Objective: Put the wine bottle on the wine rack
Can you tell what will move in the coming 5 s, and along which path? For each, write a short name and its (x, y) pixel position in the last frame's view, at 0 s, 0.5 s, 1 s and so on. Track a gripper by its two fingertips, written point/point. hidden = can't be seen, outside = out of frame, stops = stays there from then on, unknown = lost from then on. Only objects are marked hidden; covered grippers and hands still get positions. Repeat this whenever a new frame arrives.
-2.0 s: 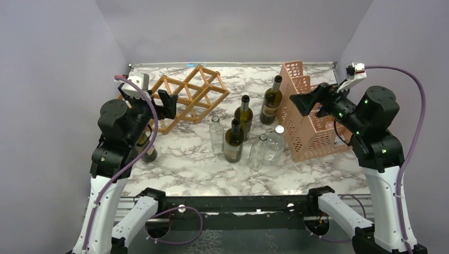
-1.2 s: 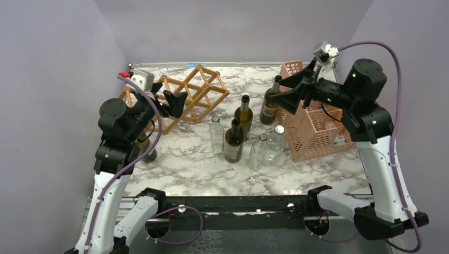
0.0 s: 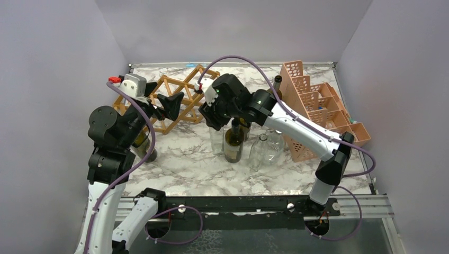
clear glass bottle: (217, 136) (214, 133) (212, 129) (206, 115) (203, 116) (202, 119) (201, 119) (196, 115) (189, 106) (184, 101) (182, 98)
robot's left gripper: (157, 81)/(182, 91) (155, 82)/(181, 92) (160, 92)/(184, 100) (183, 106)/(201, 121) (190, 106)/(205, 125) (196, 110)/(207, 129) (202, 114)/(208, 128) (199, 109)/(204, 124) (195, 97)/(199, 112) (193, 96)/(197, 109) (192, 95)/(195, 108)
robot's right gripper: (208, 125)/(214, 116) (212, 126)/(215, 121) (206, 121)/(210, 116) (205, 104)/(210, 98) (201, 106)/(205, 100) (202, 114)/(204, 107) (206, 117)/(208, 110) (214, 122)/(223, 103) (202, 114)/(215, 98) (195, 114)/(206, 102) (194, 116)/(207, 102)

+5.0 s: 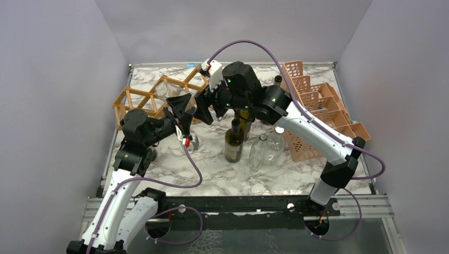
clear glass bottle: (182, 98) (183, 98) (184, 99) (188, 92) (186, 110) (184, 126) (184, 123) (184, 121) (186, 115) (186, 113) (184, 110)
robot's left gripper: (192, 95)/(195, 108) (193, 96)/(195, 107) (188, 93)/(193, 111) (152, 87)/(177, 103) (112, 66)/(147, 67) (125, 67)/(156, 66) (128, 67)/(158, 66) (133, 68)/(162, 68) (142, 70)/(170, 71) (145, 70)/(172, 71) (146, 71)/(173, 72)
robot's right gripper: (194, 116)/(207, 102) (191, 116)/(200, 107) (192, 117)/(202, 108) (195, 111)/(205, 103) (194, 124)/(204, 115) (189, 148)/(198, 138) (190, 145)/(200, 138) (187, 139)/(198, 132) (191, 127)/(203, 121) (187, 124)/(198, 119) (185, 120)/(196, 115)

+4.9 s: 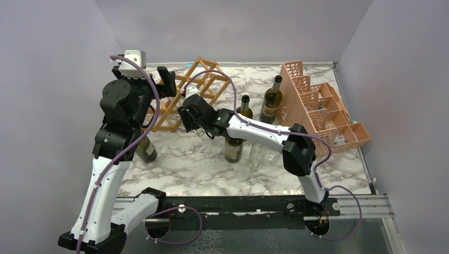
robot's left gripper: (146, 71)/(173, 72) (146, 71)/(173, 72) (147, 72)/(174, 73) (147, 72)/(174, 73) (147, 72)/(174, 73) (144, 70)/(172, 71) (142, 68)/(171, 72) (161, 84)/(186, 94) (172, 100)/(194, 112) (182, 104)/(201, 118) (206, 119)/(216, 136)
robot's right gripper: (185, 122)/(196, 116) (183, 116)/(194, 110) (180, 113)/(190, 106) (179, 113)/(189, 106) (177, 114)/(190, 105) (174, 110)/(189, 100) (185, 108)/(201, 97) (221, 106)/(239, 95) (228, 127)/(241, 119) (229, 127)/(234, 122) (225, 131)/(229, 126)

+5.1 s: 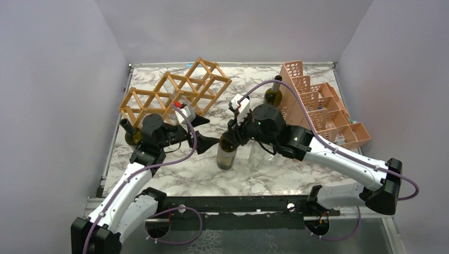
green wine bottle with pale label: (227, 148) (221, 149) (214, 141) (209, 133) (204, 124) (196, 114) (189, 112) (186, 112) (187, 113) (196, 116) (199, 128)
robot's left gripper: (210, 120)/(219, 139) (217, 128)/(222, 149) (217, 130)/(221, 152) (214, 127)/(219, 147) (209, 113)/(212, 133) (204, 102)/(204, 120) (199, 100)/(197, 116) (198, 100)/(195, 115) (197, 98)/(195, 117) (186, 92)/(195, 113) (152, 72)/(181, 85)
robot's right gripper: (223, 133)/(228, 128) (219, 134)/(223, 129) (213, 128)/(216, 121) (214, 124)/(216, 117) (227, 128)/(236, 112) (222, 131)/(231, 120) (213, 130)/(221, 119) (210, 134)/(215, 127) (213, 134)/(216, 129) (225, 132)/(230, 127) (224, 148)/(227, 143)

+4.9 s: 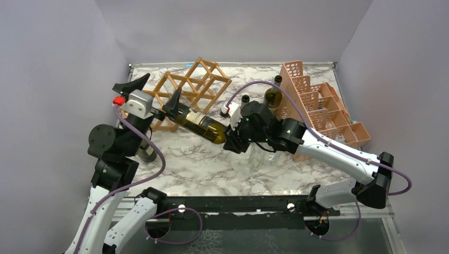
green wine bottle with pale label: (200, 125) (193, 142) (189, 143) (186, 142) (183, 137) (180, 133) (175, 126) (171, 121) (169, 120) stops
robot's left gripper: (151, 73)/(180, 86) (165, 76)/(191, 87) (163, 75)/(189, 85) (160, 79)/(186, 87) (162, 79)/(188, 87) stops
robot's right gripper: (224, 147)/(228, 142) (216, 163)/(219, 158) (206, 163)/(210, 160) (201, 162)/(206, 159) (196, 158)/(201, 155) (189, 155)/(195, 152) (187, 149)/(192, 147) (184, 146)/(189, 143) (181, 143)/(185, 140) (180, 141)/(184, 138) (175, 138)/(182, 134)

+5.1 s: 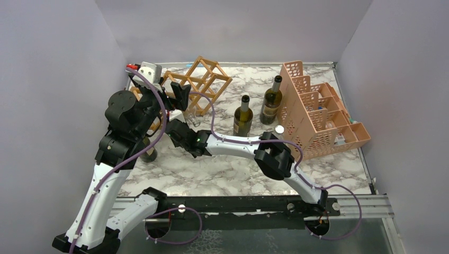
green wine bottle with brown label: (243, 121) (243, 121) (243, 121) (243, 121) (243, 121) (243, 121) (242, 121) (240, 124) (233, 132) (227, 139) (223, 148)
robot's left gripper: (163, 77)/(189, 85) (163, 77)/(189, 85) (161, 77)/(187, 84) (148, 80)/(176, 86) (161, 87)/(186, 96) (170, 87)/(194, 97) (186, 98)/(206, 108) (199, 111)/(215, 120) (210, 123)/(222, 136) (221, 132)/(231, 148) (226, 140)/(229, 161)
robot's right gripper: (174, 137)/(181, 133) (170, 136)/(181, 130) (165, 134)/(179, 126) (187, 125)/(201, 118) (235, 93)/(254, 91) (240, 100)/(258, 97) (242, 104)/(250, 101) (238, 107)/(244, 104) (235, 114)/(239, 111) (230, 122)/(233, 117) (229, 130)/(230, 124)

